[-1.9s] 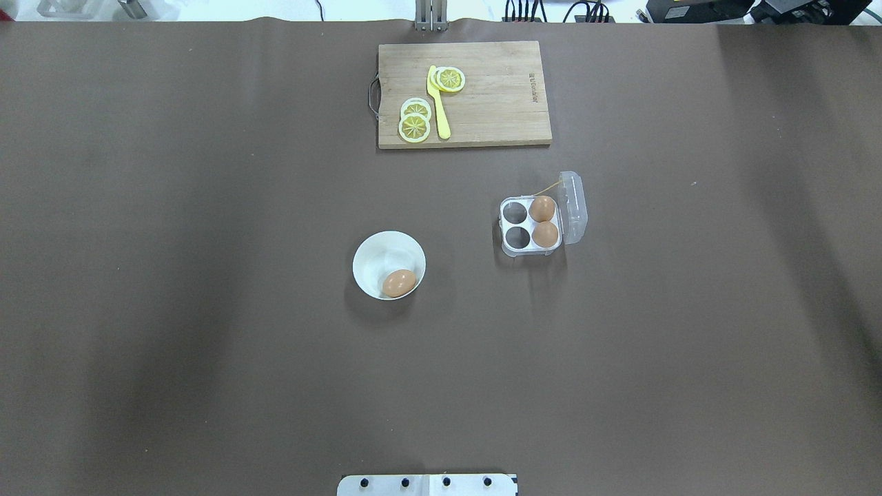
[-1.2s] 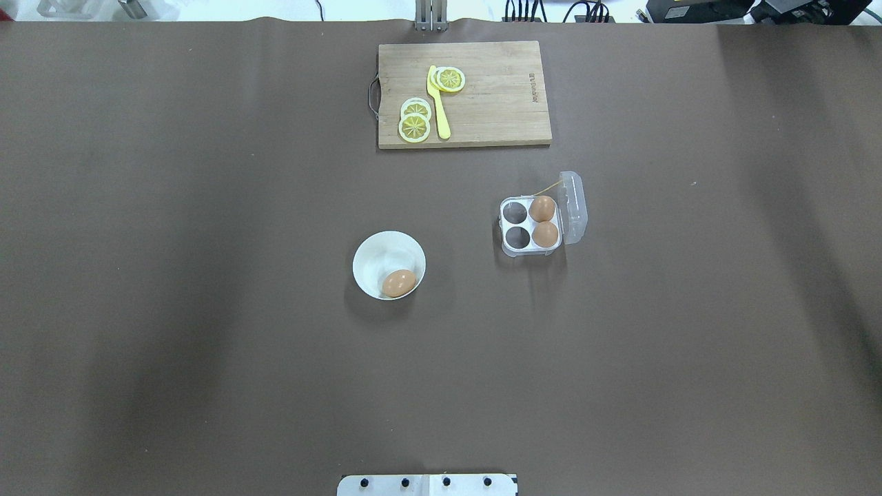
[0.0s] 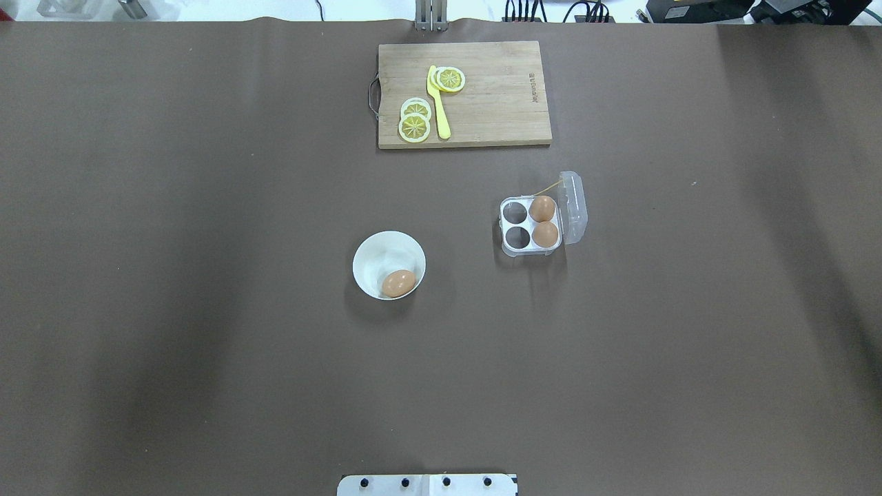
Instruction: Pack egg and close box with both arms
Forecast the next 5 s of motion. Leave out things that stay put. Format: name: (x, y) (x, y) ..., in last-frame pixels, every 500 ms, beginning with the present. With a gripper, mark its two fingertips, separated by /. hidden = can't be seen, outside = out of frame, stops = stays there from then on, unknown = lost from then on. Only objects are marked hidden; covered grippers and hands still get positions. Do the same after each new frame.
robot's left gripper: outside outside outside (95, 146)/(133, 172) (238, 183)/(274, 214) (317, 211)/(349, 243) (362, 245)/(391, 275) (374, 266)/(401, 293) (376, 269)/(400, 293) (379, 270)/(400, 290) (387, 266)/(407, 286)

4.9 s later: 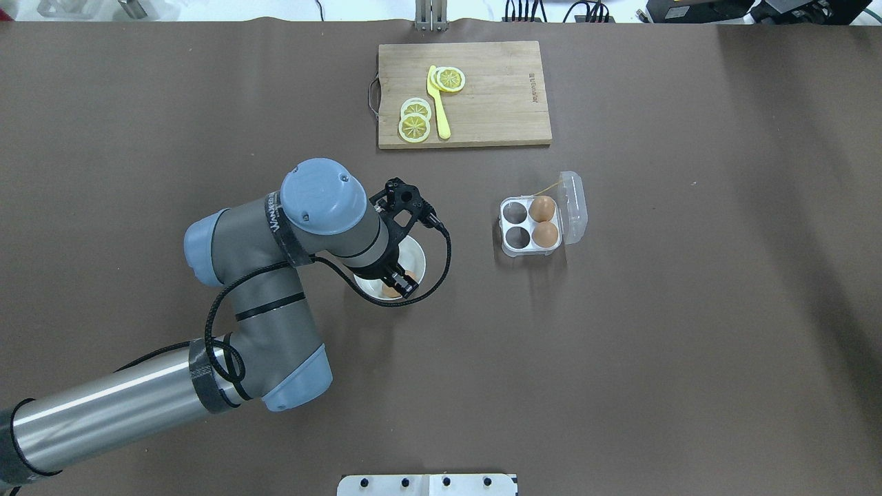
brown egg: (397, 284) (394, 285) (394, 285) (393, 287) (394, 286) (409, 244) (462, 202) (513, 207) (518, 212) stops
robot's left gripper: (386, 267)/(407, 287) (386, 261)/(405, 279) (390, 269)/(409, 286) (389, 273)/(408, 290) (389, 273)/(408, 288) (401, 235)/(420, 251) (450, 194)/(471, 211) (519, 186)/(539, 205) (521, 188)/(541, 206) (511, 202)/(530, 220) (513, 209)/(533, 227)
robot's right gripper: outside outside outside outside outside outside outside outside (881, 205)/outside stops

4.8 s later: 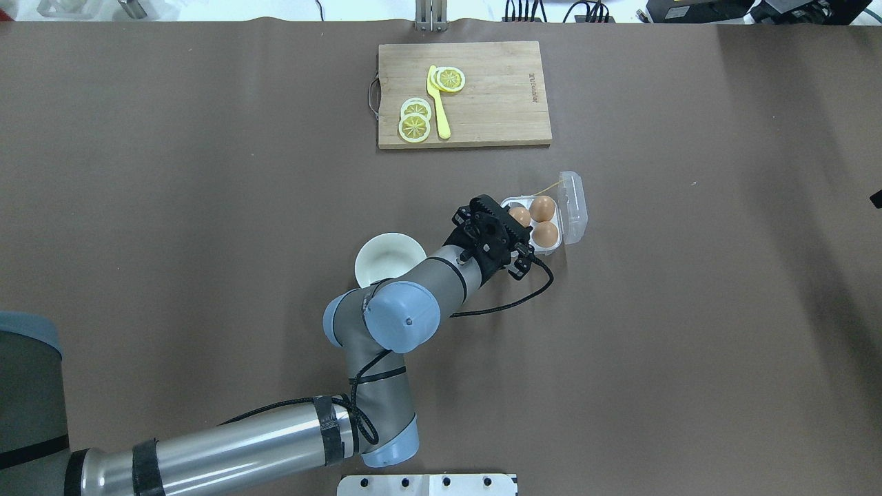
brown egg: (515, 219) (521, 219) (527, 218) (525, 220) hidden hidden (520, 237) stops
robot's left gripper: (511, 208)/(530, 226) (517, 209)/(535, 227) (522, 206)/(541, 225) (522, 201)/(543, 219) (508, 193)/(549, 227) (514, 186)/(557, 217) (459, 146)/(502, 159) (359, 128)/(398, 121) (219, 100)/(265, 97) (67, 70)/(121, 81) outside/(32, 79)
robot's right gripper: (878, 208)/outside (878, 208)/outside (877, 207)/outside (876, 206)/outside (876, 205)/outside (875, 204)/outside (869, 192)/outside (834, 159)/(880, 155) (784, 150)/(833, 142) (697, 173)/(748, 168) (637, 201)/(647, 200)

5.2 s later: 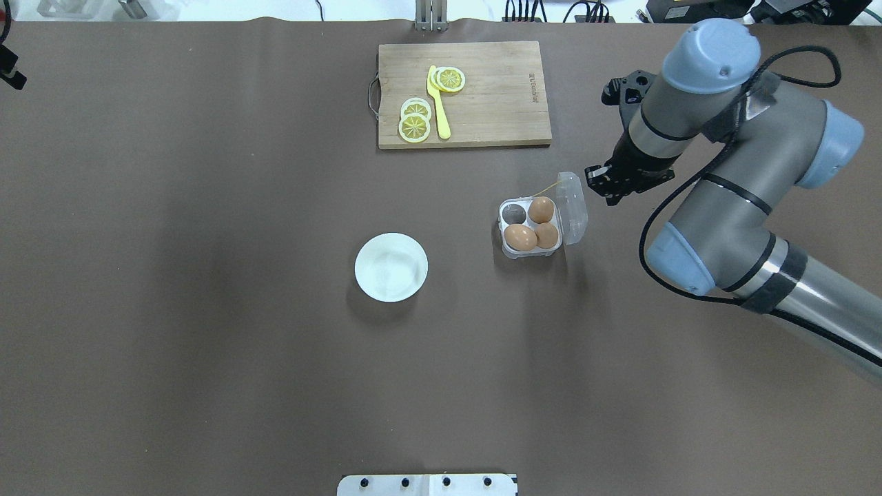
robot's left gripper: outside/(19, 85) outside outside outside outside outside outside outside outside outside outside
robot's right gripper: (612, 204)/(613, 204) (553, 204)/(553, 204) (523, 186)/(523, 186) (587, 144)/(587, 144) (739, 115)/(739, 115) outside outside outside outside outside outside

